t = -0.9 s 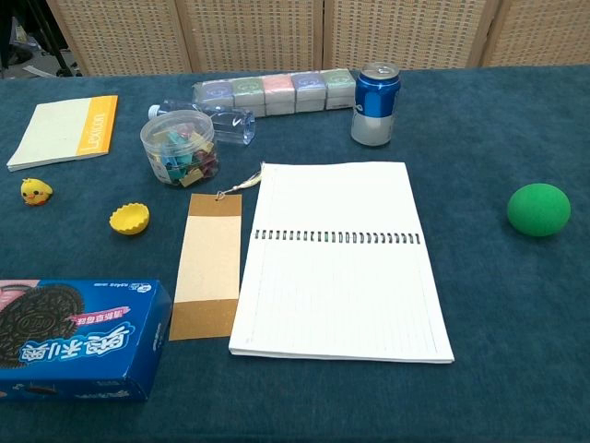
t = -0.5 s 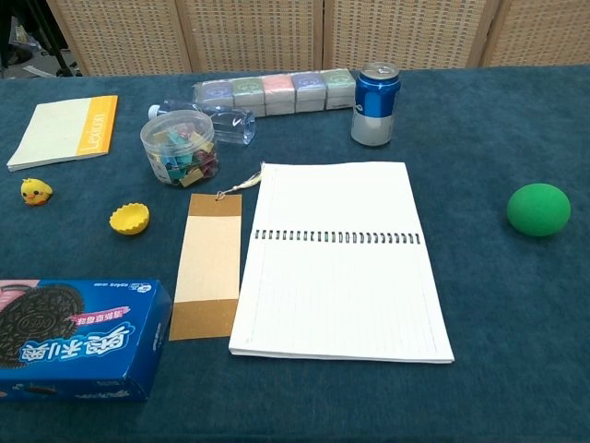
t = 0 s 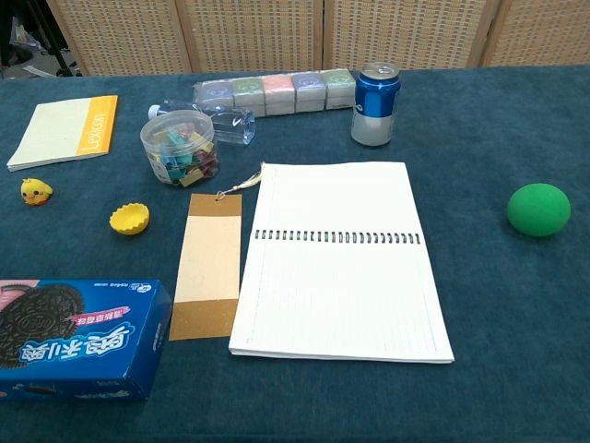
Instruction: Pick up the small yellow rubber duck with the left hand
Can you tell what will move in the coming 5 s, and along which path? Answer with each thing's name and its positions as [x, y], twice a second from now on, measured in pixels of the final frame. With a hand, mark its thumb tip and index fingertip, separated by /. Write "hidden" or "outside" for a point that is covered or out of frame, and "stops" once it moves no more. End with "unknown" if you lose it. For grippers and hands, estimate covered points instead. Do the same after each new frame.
small yellow rubber duck: [36, 192] [36, 192] [36, 192] [36, 192] [36, 192] [36, 192] [36, 192] [36, 192] [39, 189] [48, 178] [82, 176]
left hand: outside outside outside outside outside [14, 186]/[23, 161] [22, 194]/[31, 169] [30, 201]/[38, 177] [38, 199]/[46, 178] [49, 190]/[56, 167] [81, 189]/[90, 166]

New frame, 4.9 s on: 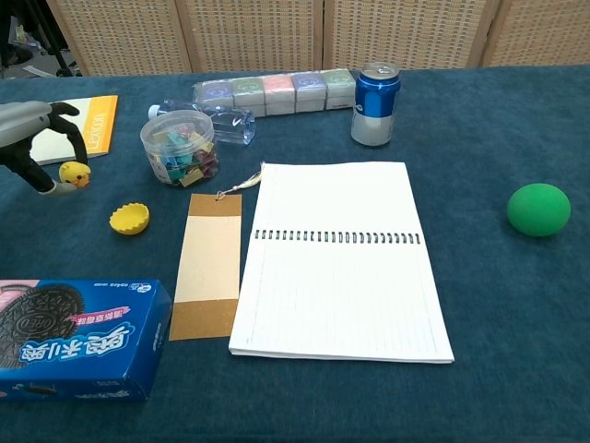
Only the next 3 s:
small yellow rubber duck: [75, 174] [109, 183] [129, 193] [129, 200] [129, 208] [128, 215] [128, 215]
left hand: [74, 187]/[83, 164] [108, 197]/[117, 172] [127, 207]/[138, 182] [128, 213]/[138, 188] [127, 220]/[136, 194] [127, 210]/[140, 174] [65, 181]/[82, 135]

